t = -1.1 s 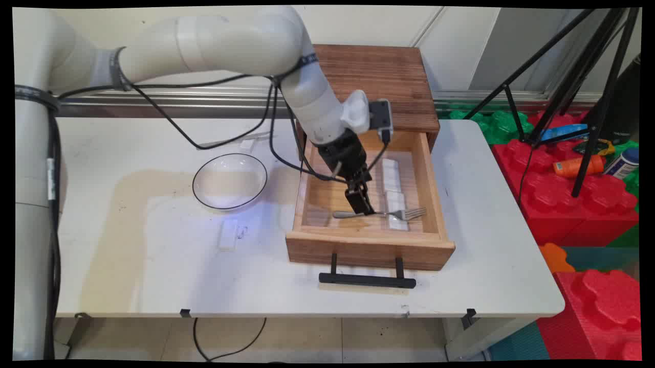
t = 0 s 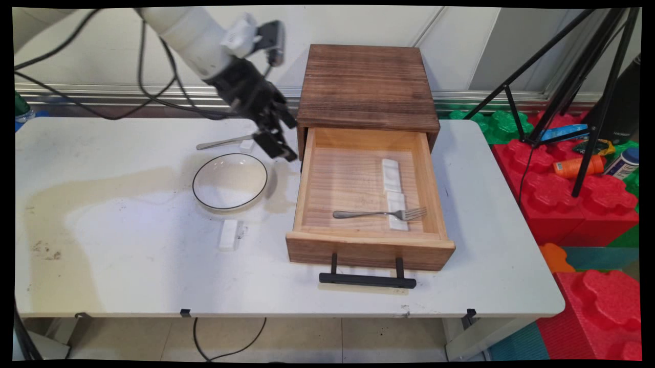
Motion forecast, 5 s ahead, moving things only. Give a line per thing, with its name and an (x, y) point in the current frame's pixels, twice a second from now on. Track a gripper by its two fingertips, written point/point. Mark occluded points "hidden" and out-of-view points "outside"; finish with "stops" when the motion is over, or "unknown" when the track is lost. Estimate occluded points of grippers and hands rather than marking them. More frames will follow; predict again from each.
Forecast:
silver table knife: (235, 139) (235, 139) (235, 139) (235, 139) (235, 139) (235, 139) (235, 139) (235, 138) (231, 131) (233, 105) (237, 75)
black robot gripper: (293, 158)/(294, 125) (254, 136)/(253, 106) (237, 123)/(235, 95) (230, 125)/(228, 99) (228, 133)/(226, 108) (229, 139)/(227, 118) (230, 144)/(229, 127) (232, 142)/(231, 136) (229, 135)/(228, 130) (232, 110)/(230, 105) (236, 82)/(234, 77)

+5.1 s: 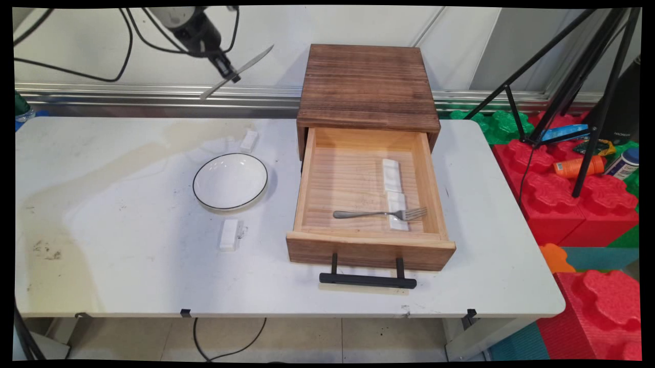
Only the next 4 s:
silver table knife: (237, 72) (279, 75) (320, 79) (357, 105) (369, 136) (371, 151) (372, 167) (371, 174) (370, 179)
black robot gripper: (236, 79)/(234, 74) (276, 83)/(274, 78) (316, 88)/(314, 82) (353, 114)/(350, 107) (365, 145)/(363, 138) (366, 160)/(364, 152) (367, 174)/(365, 167) (366, 180)/(365, 173) (369, 187)/(366, 176)

